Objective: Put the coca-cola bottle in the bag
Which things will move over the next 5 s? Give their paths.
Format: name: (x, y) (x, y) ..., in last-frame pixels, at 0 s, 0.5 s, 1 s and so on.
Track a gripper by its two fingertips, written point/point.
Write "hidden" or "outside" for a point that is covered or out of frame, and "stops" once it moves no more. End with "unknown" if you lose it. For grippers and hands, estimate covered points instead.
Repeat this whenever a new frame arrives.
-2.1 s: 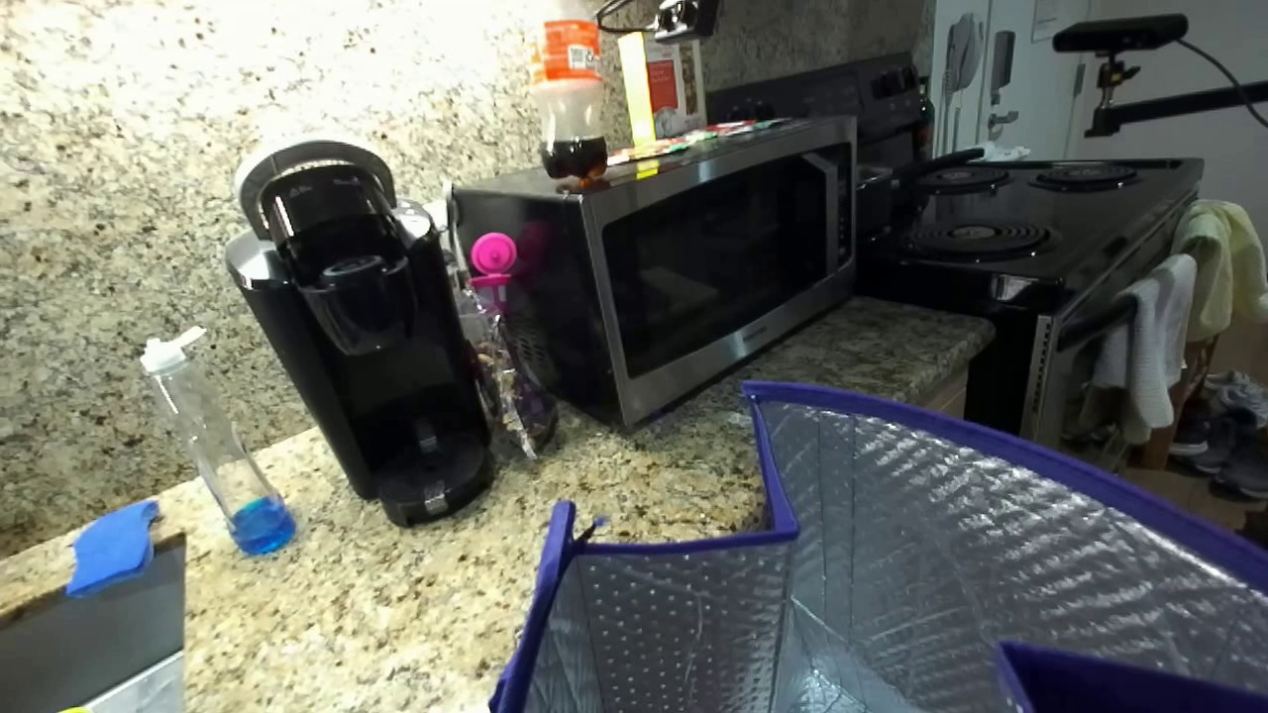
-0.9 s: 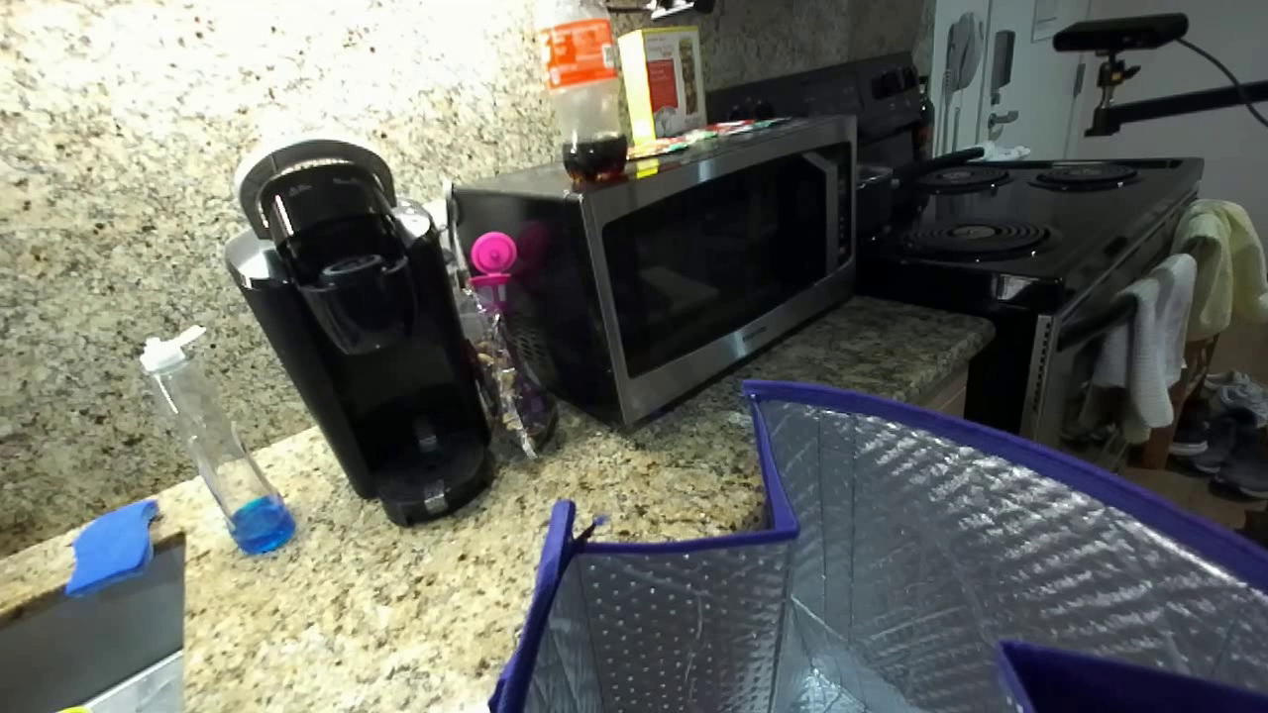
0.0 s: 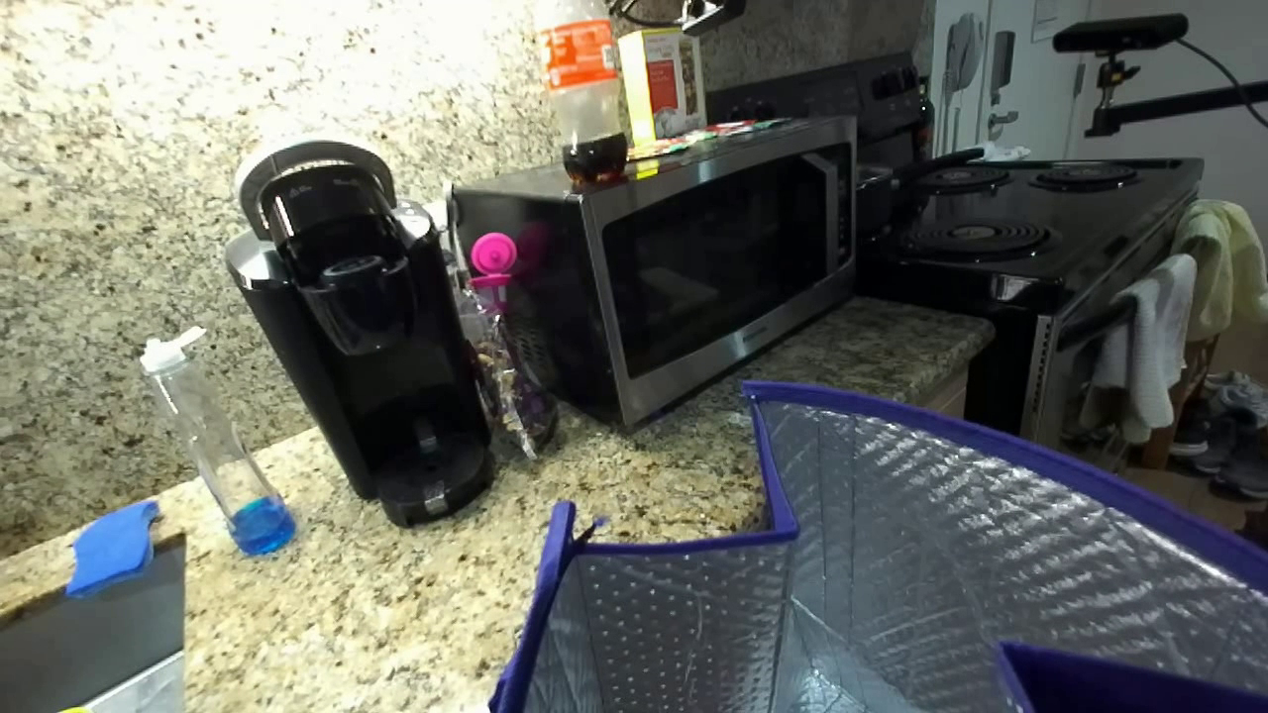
coca-cola bottle: (583, 75) (583, 75) (579, 72) (578, 70) (563, 31) (593, 45) (691, 97) (747, 136) (749, 245) (763, 430) (832, 615)
black Robotiq gripper: outside outside outside outside outside outside outside outside outside (639, 250)/(764, 251) (715, 483)/(835, 498)

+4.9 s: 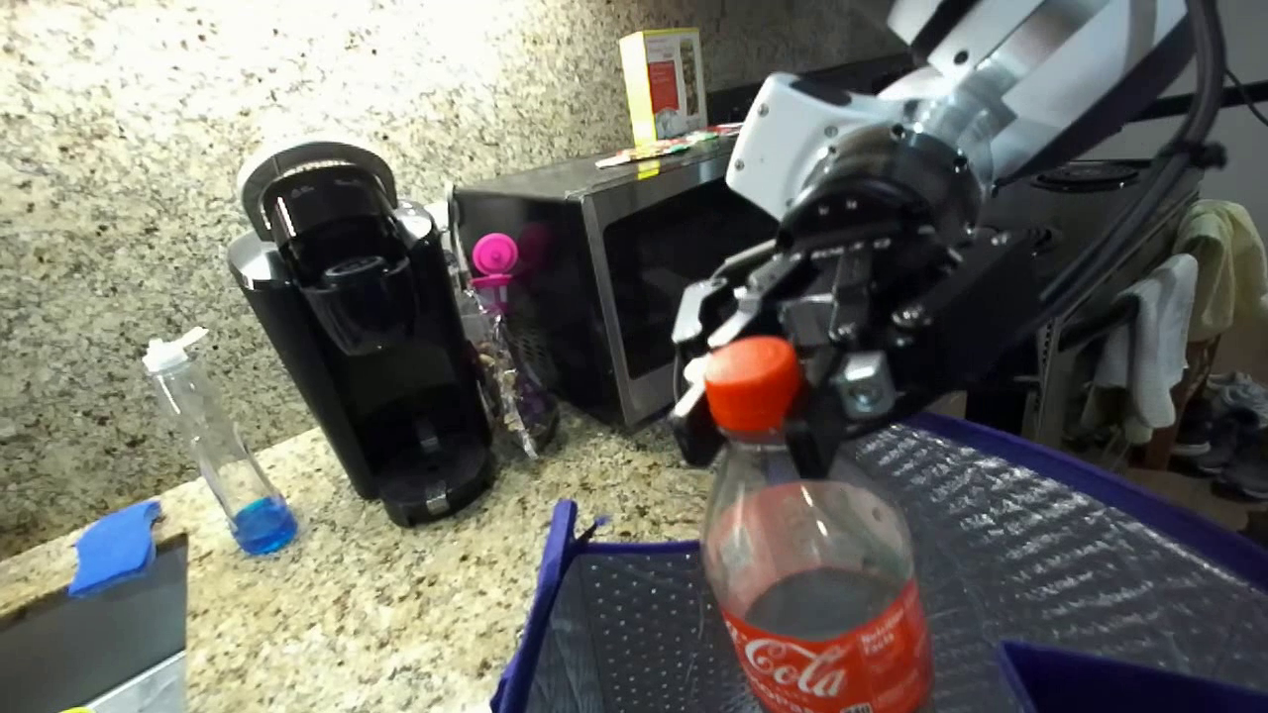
coca-cola bottle: (816, 594) (885, 700) (839, 711) (835, 711) (852, 711) stops
purple insulated bag with silver lining: (872, 590) (916, 595) (907, 591) (895, 589) (884, 588) (874, 593) stops
black Robotiq gripper: (693, 452)/(812, 463) (801, 629)/(915, 659) (748, 678)/(844, 703) (676, 658)/(802, 709) (606, 618)/(779, 709) (560, 444)/(729, 546) (592, 182)/(716, 230) (638, 38)/(713, 36) outside outside outside

